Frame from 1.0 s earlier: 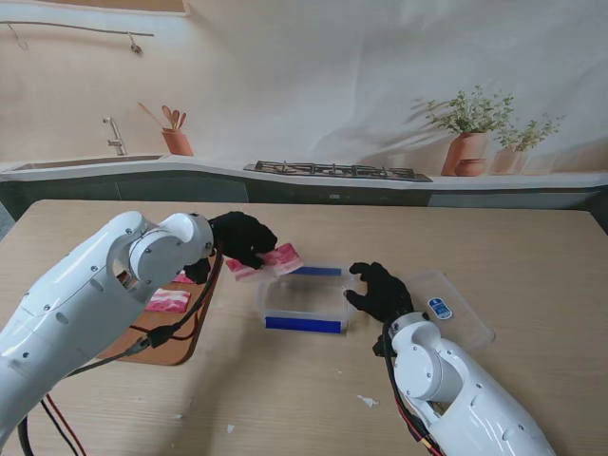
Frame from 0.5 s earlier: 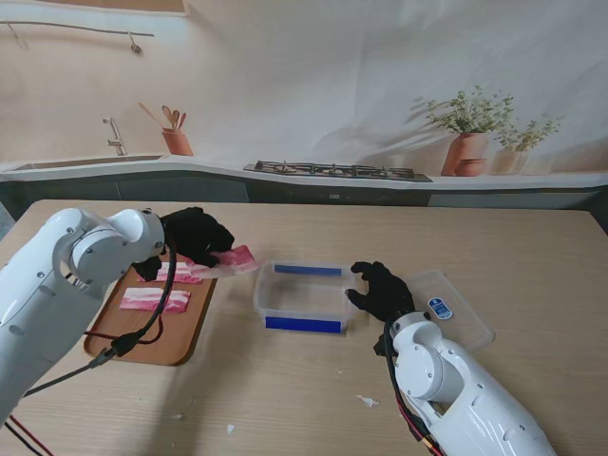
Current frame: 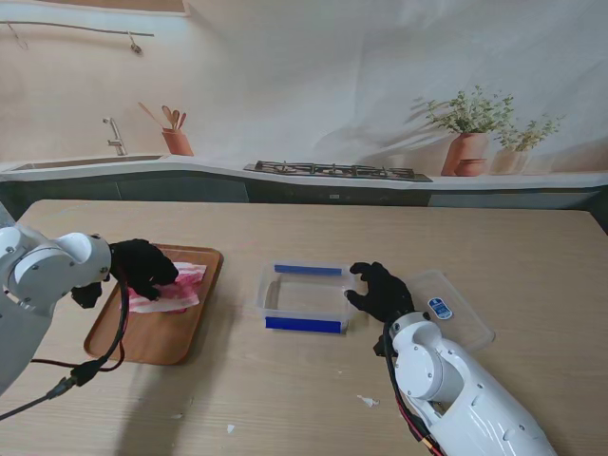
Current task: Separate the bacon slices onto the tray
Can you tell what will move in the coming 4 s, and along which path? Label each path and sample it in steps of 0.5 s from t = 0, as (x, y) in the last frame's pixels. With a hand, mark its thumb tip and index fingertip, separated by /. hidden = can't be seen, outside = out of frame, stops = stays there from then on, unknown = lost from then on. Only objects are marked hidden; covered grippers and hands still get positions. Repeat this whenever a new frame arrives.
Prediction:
pink bacon slice: (161, 296) (138, 325) (128, 339) stops
left black-gloved robot hand: (157, 296)/(172, 282) (135, 324)/(151, 310) (125, 337)/(143, 324) (126, 337)/(145, 324) (151, 324)/(171, 300) (193, 300)/(213, 257) (215, 291)/(227, 251) (238, 282)/(241, 244) (256, 276)/(252, 238)
right black-gloved robot hand: (346, 294)/(351, 270) (346, 294)/(351, 270) (345, 294)/(350, 270) (345, 294)/(350, 270) (345, 293)/(350, 269) (345, 292)/(350, 268) (348, 287)/(353, 261) (351, 282)/(357, 254) (353, 278)/(360, 249)

